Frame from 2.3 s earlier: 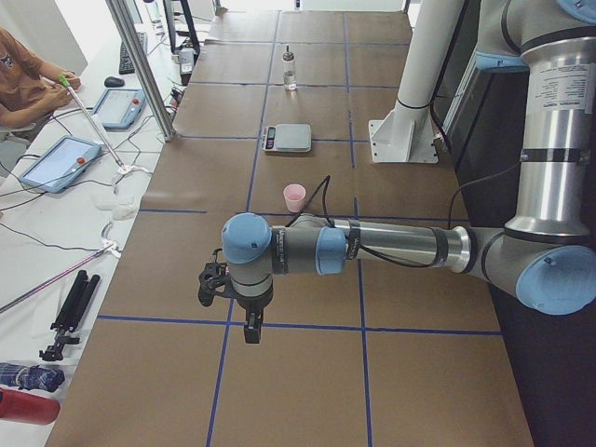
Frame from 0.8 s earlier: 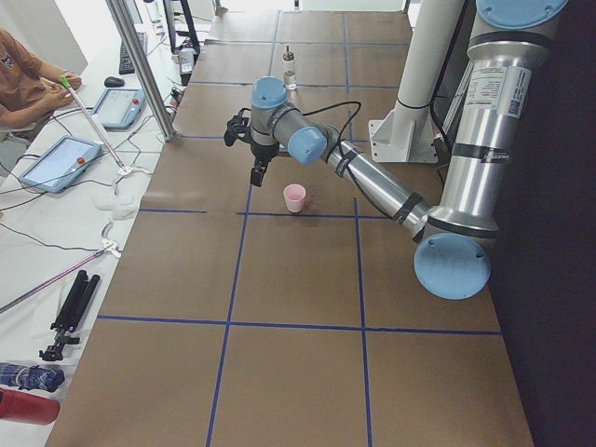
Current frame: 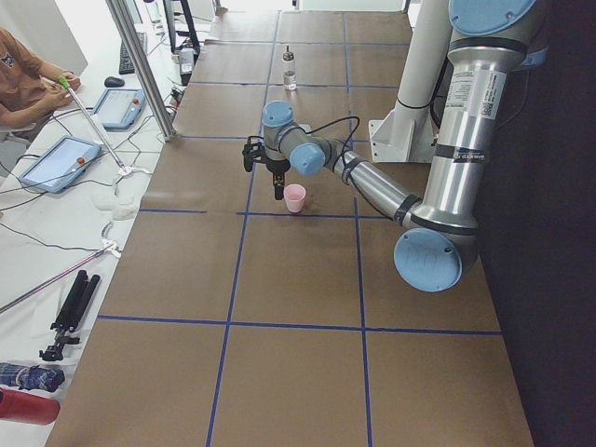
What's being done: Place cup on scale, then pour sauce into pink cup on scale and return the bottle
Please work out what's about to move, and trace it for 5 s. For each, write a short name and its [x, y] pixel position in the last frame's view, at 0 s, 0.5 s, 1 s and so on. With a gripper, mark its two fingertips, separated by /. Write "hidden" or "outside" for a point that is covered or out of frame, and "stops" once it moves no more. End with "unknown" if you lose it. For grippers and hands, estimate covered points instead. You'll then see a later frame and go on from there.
pink cup: [294, 197] [294, 197] [294, 197] [294, 197] [294, 197] [294, 197] [296, 191] [293, 169] [287, 141] [285, 125] [286, 122]
robot's left gripper: [278, 198]/[278, 176] [293, 201]/[290, 181] [297, 206]/[293, 186] [297, 212]/[293, 192] [299, 213]/[296, 194] [299, 210]/[297, 199] [298, 201]/[298, 201] [299, 175]/[299, 175] [292, 139]/[292, 139] [286, 126]/[286, 126] [293, 125]/[293, 124]

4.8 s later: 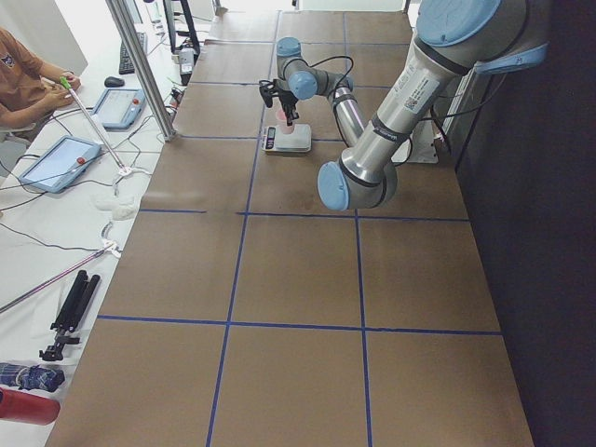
robot's left gripper: [290, 125]/[290, 125] [293, 125]/[293, 125] [294, 127]/[292, 124] [297, 127]/[290, 111] [292, 127]/[287, 110] [279, 138]/[277, 120] [262, 165]/[266, 147] [245, 187]/[254, 170] [240, 198]/[251, 180] [226, 220]/[242, 202] [218, 240]/[238, 223]
robot's right gripper: [298, 9]/[299, 3] [298, 9]/[300, 3] [298, 9]/[300, 3] [298, 6]/[299, 1] [298, 12]/[301, 7] [306, 26]/[310, 20] [314, 45]/[317, 38] [316, 55]/[317, 47] [312, 67]/[312, 59] [310, 68]/[309, 58] [307, 70]/[307, 59]

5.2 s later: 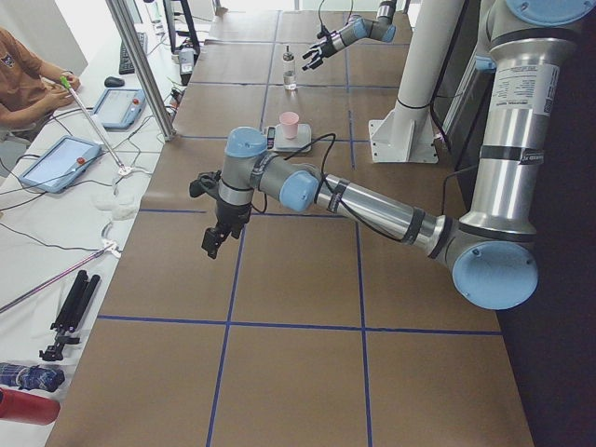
clear glass sauce bottle: [290, 71] [290, 71] [290, 71] [290, 71] [290, 71] [289, 70] [286, 62] [283, 53] [280, 48] [277, 49] [280, 55]
robot's left gripper: [214, 253]/[235, 236] [211, 267]/[234, 248] [212, 267]/[234, 247] [210, 264]/[232, 245] [209, 263]/[231, 244] [209, 262]/[231, 243] [209, 261]/[231, 241] [209, 260]/[231, 241] [208, 264]/[230, 244] [214, 286]/[238, 264] [239, 315]/[260, 289]
robot's right gripper: [306, 70]/[307, 60] [304, 77]/[304, 66] [299, 77]/[299, 65] [292, 76]/[293, 64] [289, 79]/[290, 67] [288, 80]/[289, 69] [284, 73]/[284, 65] [282, 63]/[280, 54] [279, 59]/[276, 48] [273, 61]/[270, 47] [275, 67]/[272, 52]

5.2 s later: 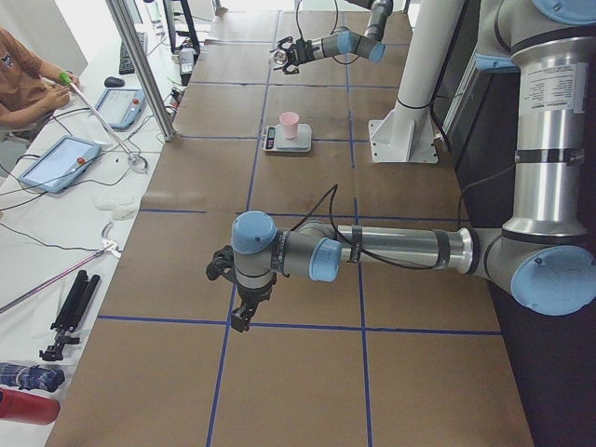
clear glass sauce bottle: [280, 58] [281, 71] [281, 76] stops
robot's right gripper: [277, 70]/[273, 54] [280, 82]/[277, 67] [280, 87]/[277, 73] stops

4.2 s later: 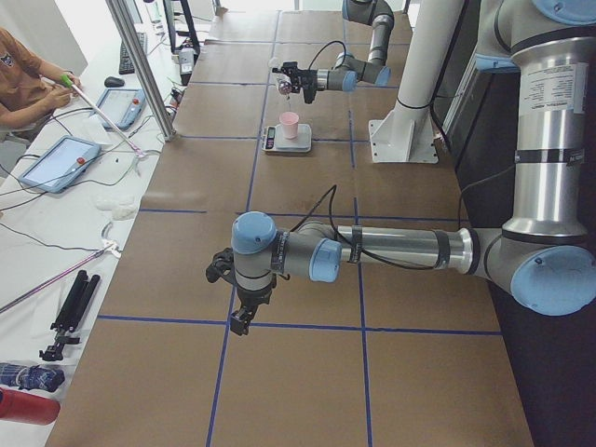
clear glass sauce bottle: [281, 79] [282, 80] [282, 81] [283, 82] [283, 83] [285, 80] [287, 74] [289, 68] stops
robot's right gripper: [278, 84]/[276, 72] [279, 85]/[277, 73] [280, 86]/[278, 74] [281, 87]/[279, 75] [283, 91]/[281, 77] [284, 94]/[282, 78] [287, 90]/[285, 76] [287, 77]/[287, 68] [287, 73]/[290, 65] [286, 70]/[290, 63] [288, 75]/[292, 67]

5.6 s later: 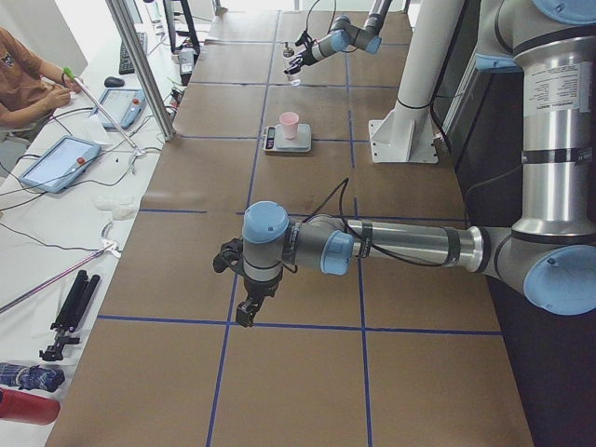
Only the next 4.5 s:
robot's right gripper: [289, 74]/[293, 66] [289, 74]/[293, 66] [289, 74]/[293, 67] [290, 75]/[294, 67] [290, 76]/[294, 68] [290, 76]/[296, 66] [291, 76]/[297, 65] [296, 70]/[302, 60] [304, 75]/[310, 65] [318, 62]/[323, 49]

